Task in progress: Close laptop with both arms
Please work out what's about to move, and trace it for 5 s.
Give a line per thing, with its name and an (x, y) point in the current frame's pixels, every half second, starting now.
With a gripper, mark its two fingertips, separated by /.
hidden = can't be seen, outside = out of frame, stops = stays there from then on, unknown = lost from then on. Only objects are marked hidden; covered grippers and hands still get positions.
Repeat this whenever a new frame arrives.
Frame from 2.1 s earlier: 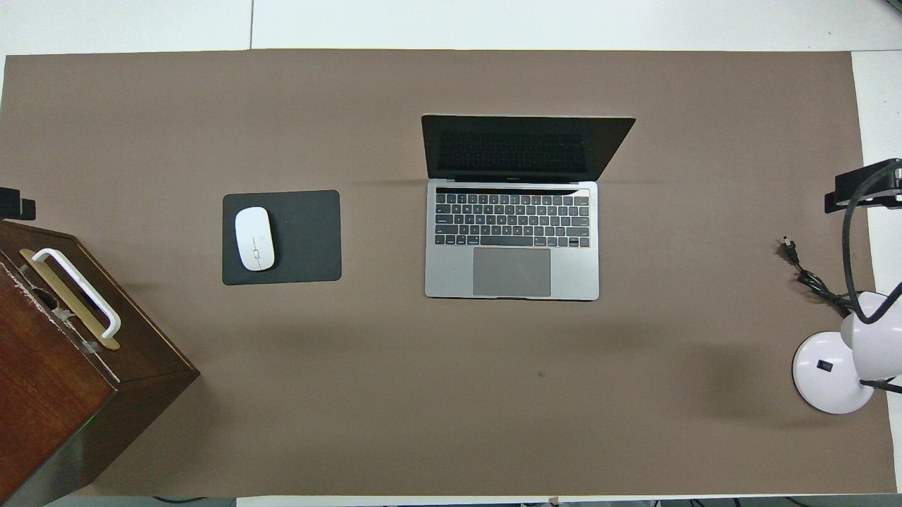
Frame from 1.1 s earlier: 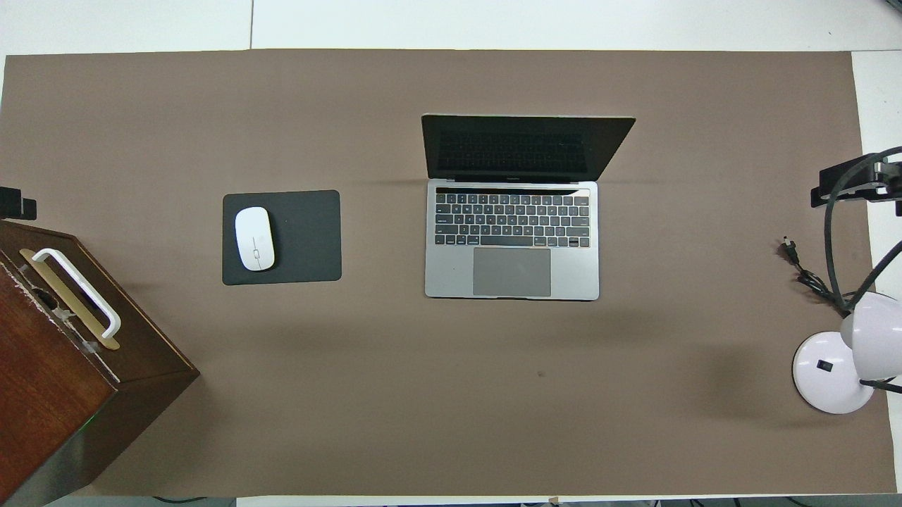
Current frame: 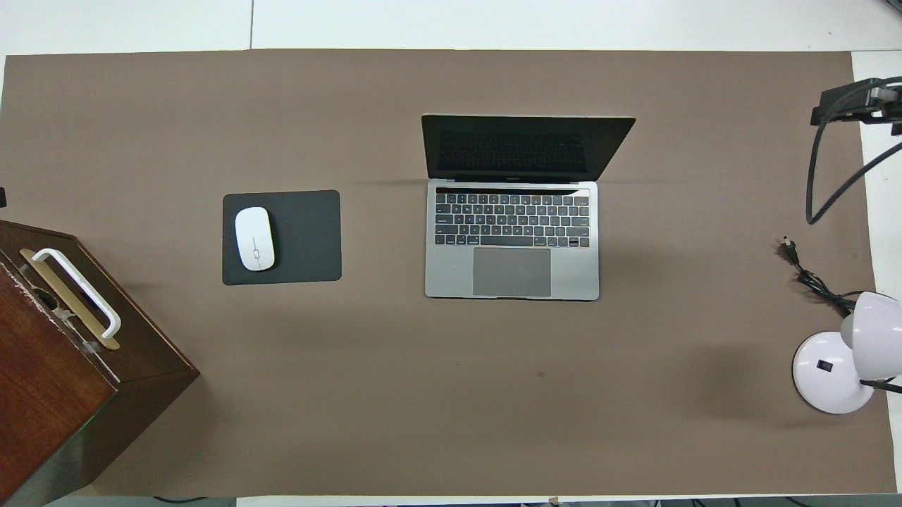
silver laptop: (517, 207) (517, 207) (517, 207) (517, 207) (517, 207) (517, 207) (517, 207) (517, 207) (516, 219) (514, 234) (514, 238)
robot's left gripper: outside (84, 187)/(83, 187) (213, 221)/(213, 221) (311, 249)/(311, 248) (393, 258)/(392, 258) (427, 263)/(426, 262) (443, 274)/(443, 274) (442, 278)/(442, 278) (441, 280)/(441, 279) stops
robot's right gripper: (890, 124)/(813, 116) (853, 50)/(789, 44) outside outside (580, 7)/(579, 7) (517, 31)/(517, 31) (516, 58)/(515, 58) (519, 98)/(518, 98) (532, 143)/(531, 143) (548, 172)/(547, 172) (554, 206)/(554, 206)

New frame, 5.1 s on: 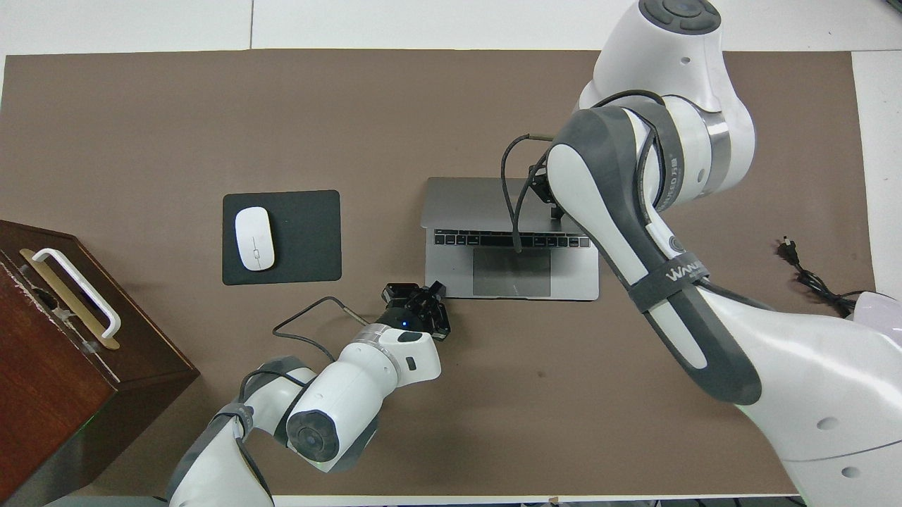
robot's right gripper: (555, 211)/(554, 211) (556, 222)/(556, 222) (555, 228)/(554, 228) (549, 234)/(548, 234) (548, 237)/(548, 237) (545, 249)/(544, 249) (545, 253)/(544, 253) (545, 254)/(545, 253) (545, 253)/(545, 253) (549, 243)/(549, 243) (569, 211)/(569, 211)

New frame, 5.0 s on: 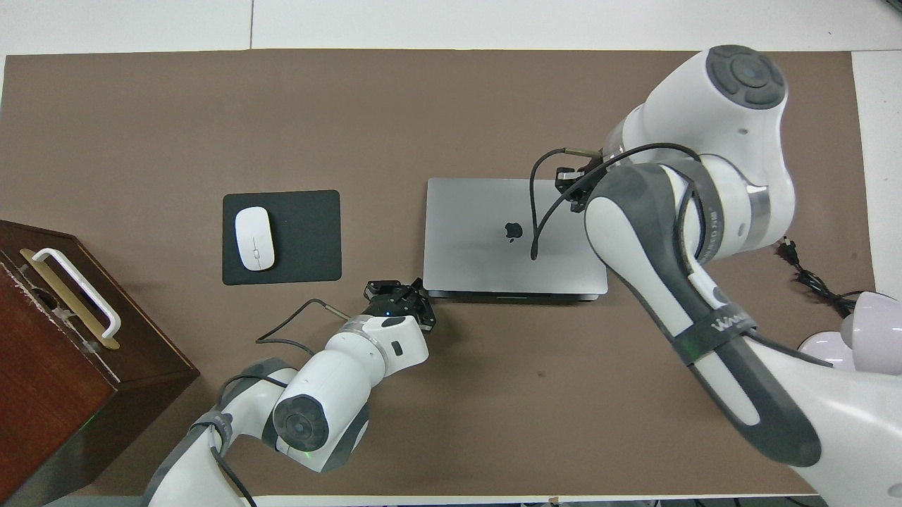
robot's left gripper: (419, 280)/(418, 280) (368, 283)/(368, 283) (279, 263)/(271, 260) (211, 258)/(150, 244) (94, 241)/(17, 237) (65, 233)/outside (81, 231)/(3, 228) (79, 226)/(1, 224) (79, 227)/(1, 225) (79, 226)/(1, 226) (88, 226)/(12, 226)
robot's right gripper: (573, 207)/(573, 207) (679, 138)/(679, 138) (756, 119)/(742, 120) (872, 126)/(798, 135) outside/(871, 143) outside/(889, 169) outside/(820, 175) (900, 183)/(814, 178) outside/(819, 189) outside/(827, 199) outside/(824, 202)

